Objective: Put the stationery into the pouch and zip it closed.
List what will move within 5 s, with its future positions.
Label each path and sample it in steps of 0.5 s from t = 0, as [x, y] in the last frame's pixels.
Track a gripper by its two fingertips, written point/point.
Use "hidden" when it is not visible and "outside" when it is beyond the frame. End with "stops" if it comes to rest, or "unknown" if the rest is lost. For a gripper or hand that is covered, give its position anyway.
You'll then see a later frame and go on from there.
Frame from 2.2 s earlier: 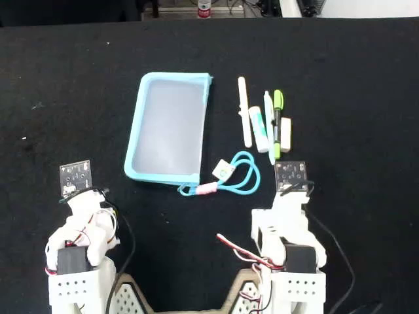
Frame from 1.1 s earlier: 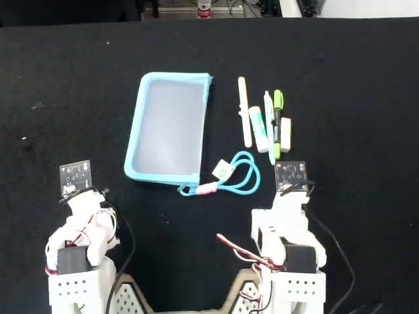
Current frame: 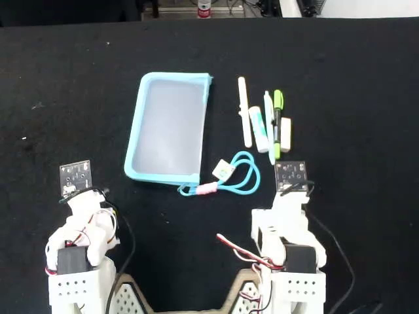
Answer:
left gripper: [100, 199]/[105, 198] [100, 199]/[105, 198] [90, 195]/[94, 194] [48, 178]/[53, 177] [64, 155]/[68, 154] [76, 139]/[84, 138] [84, 144]/[97, 143] [91, 154]/[109, 154] [92, 158]/[115, 157] [91, 164]/[117, 162] [88, 171]/[113, 168]
right gripper: [276, 200]/[281, 200] [276, 200]/[281, 200] [276, 200]/[281, 200] [275, 200]/[280, 200] [259, 189]/[263, 189] [246, 173]/[251, 171] [250, 157]/[255, 156] [246, 161]/[253, 157] [218, 176]/[227, 168] [202, 190]/[212, 177] [207, 198]/[213, 183]

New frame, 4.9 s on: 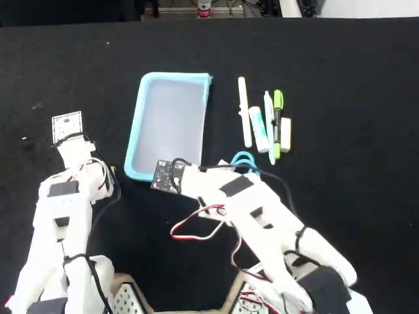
blue-trimmed mesh zipper pouch: [170, 128] [172, 130] [183, 138] [185, 140] [185, 140] [185, 140] [181, 137] [175, 133] [169, 128] [156, 120] [140, 111]
left gripper: [88, 171]/[113, 168] [88, 171]/[113, 168] [88, 171]/[113, 168] [88, 171]/[113, 168] [88, 171]/[113, 168] [88, 171]/[113, 168] [84, 164]/[110, 161] [78, 153]/[103, 149] [71, 141]/[97, 138] [81, 143]/[108, 141] [103, 154]/[131, 154]
right gripper: [206, 200]/[213, 183] [216, 197]/[219, 189] [240, 214]/[245, 208] [234, 217]/[241, 208] [229, 216]/[237, 206] [233, 215]/[239, 209] [226, 205]/[231, 200] [213, 189]/[218, 183] [200, 173]/[205, 167] [185, 156]/[189, 150] [167, 139]/[172, 133]

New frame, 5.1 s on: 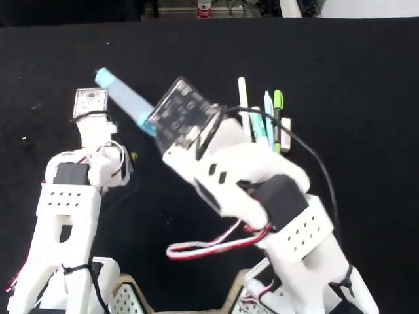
blue-trimmed mesh zipper pouch: [136, 109] [133, 128] [141, 139] [156, 145] [155, 144] [154, 143] [156, 141] [159, 139] [162, 137] [128, 143] [132, 145]
left gripper: [107, 156]/[136, 156] [81, 154]/[111, 154] [85, 162]/[116, 166] [110, 178]/[141, 186] [109, 178]/[143, 184] [126, 171]/[160, 177] [131, 166]/[158, 172] [127, 163]/[143, 167] [123, 160]/[129, 162] [76, 148]/[82, 145] [83, 146]/[88, 145]
right gripper: [164, 136]/[169, 130] [160, 152]/[166, 145] [163, 162]/[168, 154] [168, 167]/[175, 157] [168, 167]/[175, 157] [170, 166]/[177, 156] [170, 166]/[176, 156] [168, 168]/[174, 157] [166, 169]/[172, 159] [186, 150]/[194, 141] [188, 145]/[195, 137]

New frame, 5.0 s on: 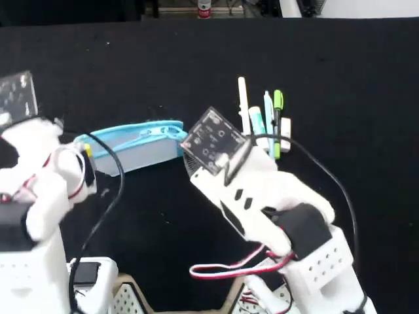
blue-trimmed mesh zipper pouch: [132, 145] [137, 145] [140, 146] [139, 147] [140, 147] [140, 148] [139, 148] [131, 144] [135, 135] stops
left gripper: [83, 146]/[88, 145] [88, 135]/[93, 133] [95, 135]/[100, 133] [93, 135]/[98, 133] [94, 136]/[99, 134] [94, 138]/[99, 136] [92, 139]/[97, 137] [87, 140]/[93, 140] [88, 141]/[96, 144] [86, 147]/[95, 154] [86, 151]/[96, 159]
right gripper: [188, 145]/[195, 137] [189, 142]/[196, 135] [196, 141]/[204, 133] [208, 140]/[215, 131] [214, 142]/[221, 135] [223, 146]/[235, 137] [232, 150]/[257, 135] [247, 125]/[272, 118] [254, 119]/[278, 114] [252, 113]/[274, 109] [251, 108]/[270, 104]

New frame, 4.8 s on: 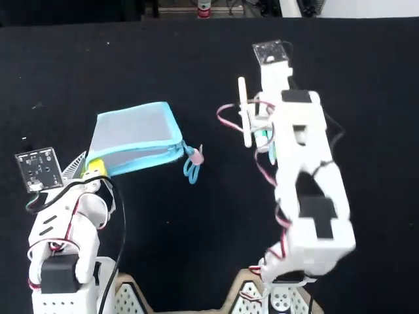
white and green glue stick: [259, 130] [259, 130] [259, 130] [260, 130] [265, 132] [269, 157] [261, 197] [245, 189] [229, 178] [191, 171] [150, 165]
right gripper: [252, 110]/[272, 107] [249, 107]/[268, 103] [245, 116]/[263, 112] [248, 116]/[262, 112] [253, 119]/[266, 116] [256, 144]/[270, 138] [245, 186]/[260, 178] [229, 181]/[244, 171] [213, 173]/[228, 161] [172, 169]/[188, 152] [133, 167]/[147, 147]

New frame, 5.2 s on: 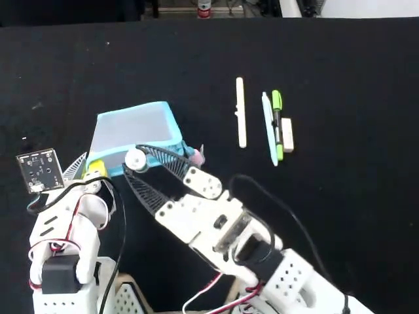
white and green glue stick: [137, 161] [156, 149] [154, 152] [148, 156] [144, 150] [144, 148] [149, 158] [149, 161] [151, 166] [151, 177] [151, 184]
right gripper: [123, 164]/[136, 146] [142, 151]/[156, 135] [141, 153]/[154, 138] [135, 157]/[148, 141] [130, 150]/[143, 134] [130, 148]/[142, 132] [136, 159]/[149, 144] [136, 161]/[148, 146] [138, 166]/[149, 152] [139, 180]/[148, 164] [139, 188]/[147, 171]

